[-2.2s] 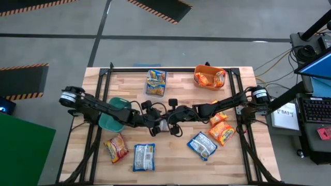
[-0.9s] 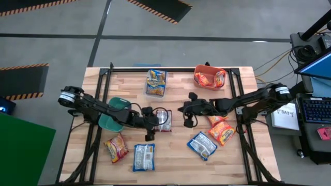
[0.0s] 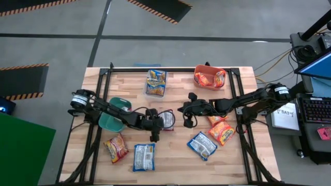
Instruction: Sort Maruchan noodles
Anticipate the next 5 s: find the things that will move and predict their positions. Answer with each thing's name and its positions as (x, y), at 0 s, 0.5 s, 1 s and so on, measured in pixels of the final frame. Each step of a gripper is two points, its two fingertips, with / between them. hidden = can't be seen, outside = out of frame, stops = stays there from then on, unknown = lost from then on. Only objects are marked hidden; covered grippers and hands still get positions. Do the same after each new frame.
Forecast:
maroon and white noodle packet: (165, 120) (164, 118) (155, 105) (126, 99) (123, 107) (123, 108) (123, 108) (122, 108) (121, 111) (120, 114) (119, 116)
robot's left gripper: (161, 123)/(161, 129) (161, 125)/(161, 125) (152, 105)/(152, 106) (121, 99)/(121, 99) (118, 105)/(119, 105) (119, 108)/(120, 108) (115, 106)/(117, 106) (120, 106)/(122, 107) (111, 112)/(113, 113) (117, 108)/(118, 109) (149, 109)/(150, 110)

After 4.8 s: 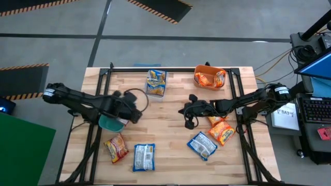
orange noodle packet: (217, 116) (217, 116) (217, 116) (203, 112) (186, 112) stops
robot's left gripper: (134, 102)/(135, 103) (156, 115)/(156, 117) (157, 114)/(157, 116) (157, 110)/(157, 112) (164, 114)/(165, 115) (176, 118)/(177, 119) (180, 118)/(180, 119) (181, 116)/(181, 117) (181, 117)/(181, 118) (179, 117)/(180, 118) (178, 117)/(178, 118)
robot's right gripper: (178, 112)/(178, 112) (196, 112)/(196, 112) (211, 113)/(211, 113) (196, 111)/(196, 111) (192, 108)/(192, 108) (197, 108)/(197, 108) (198, 107)/(199, 106) (197, 107)/(202, 103) (194, 112)/(199, 108) (191, 110)/(196, 107) (186, 111)/(190, 108)

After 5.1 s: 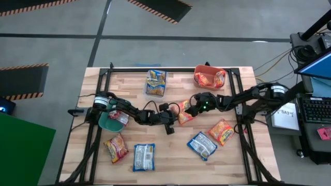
orange noodle packet: (184, 112) (182, 113) (181, 113) (180, 110) (184, 107) (188, 104) (187, 105) (180, 108) stops
robot's left gripper: (177, 117)/(178, 119) (177, 117)/(178, 118) (177, 117)/(178, 118) (175, 115)/(176, 117) (172, 109)/(172, 110) (167, 107)/(167, 108) (167, 106)/(167, 108) (167, 107)/(167, 108) (167, 106)/(167, 108) (166, 112)/(166, 114) (174, 115)/(174, 116)
robot's right gripper: (184, 111)/(189, 109) (180, 112)/(183, 110) (181, 111)/(182, 111) (181, 108)/(182, 108) (183, 101)/(183, 101) (195, 98)/(195, 98) (199, 99)/(199, 99) (192, 105)/(192, 105) (191, 104)/(193, 103) (187, 105)/(194, 101) (187, 105)/(194, 102)

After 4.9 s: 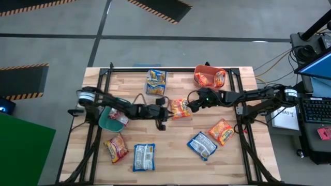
orange noodle packet: (180, 108) (179, 107) (178, 106) (177, 106) (175, 106) (175, 106) (174, 106) (174, 106) (185, 101) (205, 88) (212, 78)
robot's left gripper: (174, 114)/(174, 115) (173, 113)/(173, 114) (172, 113)/(172, 114) (172, 113)/(172, 114) (172, 113)/(172, 114) (172, 113)/(172, 114) (173, 112)/(173, 114) (172, 110)/(172, 113) (166, 107)/(166, 110) (163, 105)/(164, 109) (163, 105)/(164, 109)
robot's right gripper: (187, 105)/(194, 102) (187, 104)/(194, 102) (180, 106)/(186, 103) (177, 106)/(183, 103) (173, 107)/(178, 104) (173, 107)/(177, 105) (174, 107)/(176, 106) (175, 107)/(176, 106) (183, 102)/(184, 101) (199, 90)/(201, 89) (215, 76)/(216, 75)

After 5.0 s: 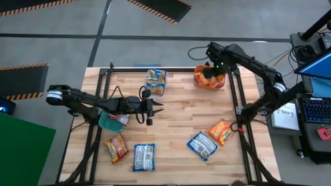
robot's right gripper: (215, 76)/(216, 75) (211, 76)/(213, 75) (209, 77)/(211, 76) (210, 76)/(214, 75) (209, 70)/(210, 69) (210, 73)/(210, 73) (210, 76)/(210, 76) (208, 73)/(208, 73) (195, 99)/(195, 99) (201, 139)/(201, 139) (197, 140)/(197, 140)

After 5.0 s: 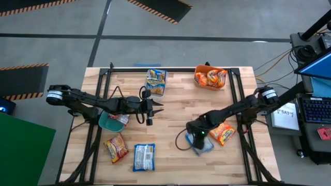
blue noodle packet: (199, 142) (189, 129) (180, 116) (178, 113) stops
robot's left gripper: (163, 105)/(164, 109) (163, 105)/(164, 109) (163, 105)/(164, 109) (166, 111)/(167, 114) (166, 115)/(167, 118) (168, 115)/(169, 116) (166, 113)/(170, 116) (164, 111)/(169, 114) (165, 111)/(170, 113) (170, 111)/(175, 114) (172, 112)/(173, 113)
robot's right gripper: (197, 140)/(197, 140) (182, 112)/(182, 112) (182, 112)/(182, 112) (185, 100)/(185, 100) (186, 106)/(186, 106) (185, 110)/(185, 110) stops

